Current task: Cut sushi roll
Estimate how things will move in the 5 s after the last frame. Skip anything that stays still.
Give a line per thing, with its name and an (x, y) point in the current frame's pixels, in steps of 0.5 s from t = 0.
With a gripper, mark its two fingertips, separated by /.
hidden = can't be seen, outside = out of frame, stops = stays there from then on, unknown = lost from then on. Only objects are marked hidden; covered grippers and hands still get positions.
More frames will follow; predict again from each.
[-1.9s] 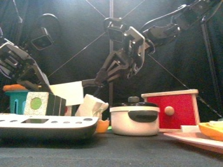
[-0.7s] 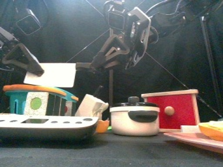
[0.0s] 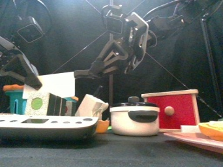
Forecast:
toy cleaver with white blade and dark handle: (54, 84) (53, 93) (52, 101) (53, 101) (53, 102) (56, 89) (53, 72) (51, 73) (50, 75) (50, 78) (49, 79)
robot's left gripper: (46, 82)/(39, 77) (44, 93)/(37, 89) (44, 99)/(37, 95) (45, 98)/(39, 94) (48, 98)/(42, 94) (52, 82)/(45, 78) (48, 64)/(40, 58) (43, 68)/(34, 61) (41, 71)/(32, 65) (39, 74)/(30, 67) (39, 74)/(30, 67)
robot's right gripper: (94, 60)/(94, 67) (93, 73)/(94, 80) (94, 81)/(95, 87) (94, 81)/(95, 88) (94, 83)/(95, 89) (94, 65)/(95, 72) (95, 49)/(95, 56) (95, 51)/(94, 59) (95, 52)/(94, 60) (94, 56)/(94, 64) (94, 56)/(94, 64)

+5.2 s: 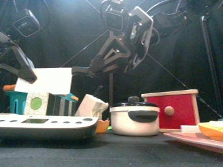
toy cleaver with white blade and dark handle: (49, 79) (48, 79) (48, 80) (47, 81) (47, 81) (47, 81) (48, 84) (49, 87) (48, 90) (47, 92) (45, 95)
robot's left gripper: (38, 74)/(30, 68) (37, 75)/(28, 68) (37, 75)/(28, 68) (36, 80)/(28, 74) (37, 84)/(28, 78) (37, 85)/(28, 80) (36, 86)/(28, 81) (38, 86)/(30, 81) (42, 90)/(34, 86) (38, 90)/(29, 86) (34, 95)/(25, 90)
robot's right gripper: (94, 56)/(94, 64) (94, 56)/(94, 64) (93, 56)/(93, 64) (92, 59)/(92, 66) (92, 58)/(92, 66) (92, 60)/(92, 68) (92, 61)/(92, 69) (91, 61)/(92, 69) (91, 63)/(91, 70) (91, 72)/(91, 78) (90, 79)/(91, 85)

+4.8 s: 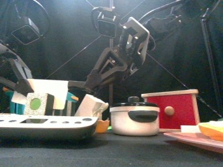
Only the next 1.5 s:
toy cleaver with white blade and dark handle: (46, 93) (44, 99) (42, 97) (52, 74)
robot's left gripper: (35, 91)/(26, 86) (33, 97)/(24, 93) (33, 91)/(24, 86) (46, 64)/(40, 59)
robot's right gripper: (91, 74)/(91, 80) (90, 79)/(90, 86) (89, 78)/(90, 85) (91, 47)/(91, 53)

